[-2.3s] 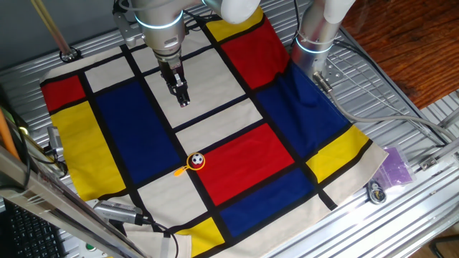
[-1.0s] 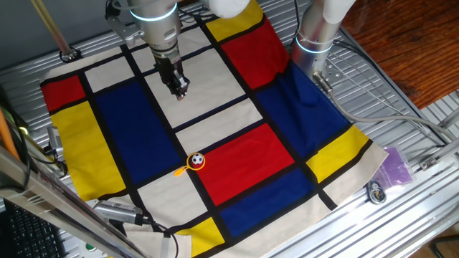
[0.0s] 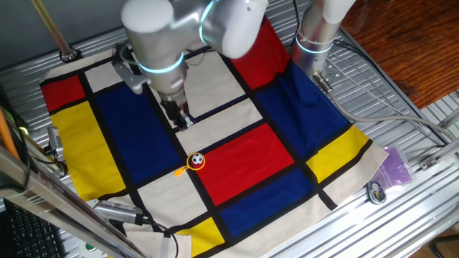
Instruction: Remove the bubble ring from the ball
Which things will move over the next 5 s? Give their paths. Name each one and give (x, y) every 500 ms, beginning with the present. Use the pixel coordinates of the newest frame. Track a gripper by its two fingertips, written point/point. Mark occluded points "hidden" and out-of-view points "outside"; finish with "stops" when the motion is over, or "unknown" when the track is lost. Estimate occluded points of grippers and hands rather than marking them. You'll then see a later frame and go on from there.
gripper: (183, 128)/(183, 128) (187, 137)/(187, 137) (187, 136)/(187, 136) (186, 135)/(186, 135) (186, 135)/(186, 135) (188, 138)/(187, 138) (197, 154)/(189, 149) (201, 159)/(191, 153) (201, 161)/(192, 155) stops

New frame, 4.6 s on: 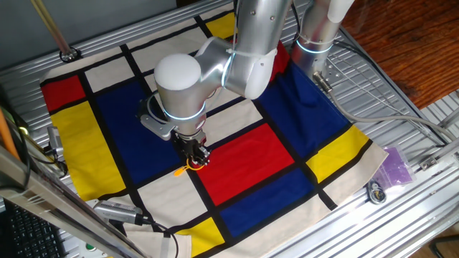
small black and white soccer ball: (198, 159) (199, 158) (207, 161) (212, 168) (216, 171) (218, 172) (216, 173) (213, 172) stops
gripper: (201, 163)/(192, 157) (200, 161)/(193, 156) (206, 163)/(199, 157) (214, 175)/(208, 168) (216, 173)/(209, 167) (216, 174)/(208, 167) (218, 176)/(205, 165) (211, 177)/(206, 171) (204, 164)/(204, 164) (199, 141)/(199, 141) (200, 131)/(200, 131)

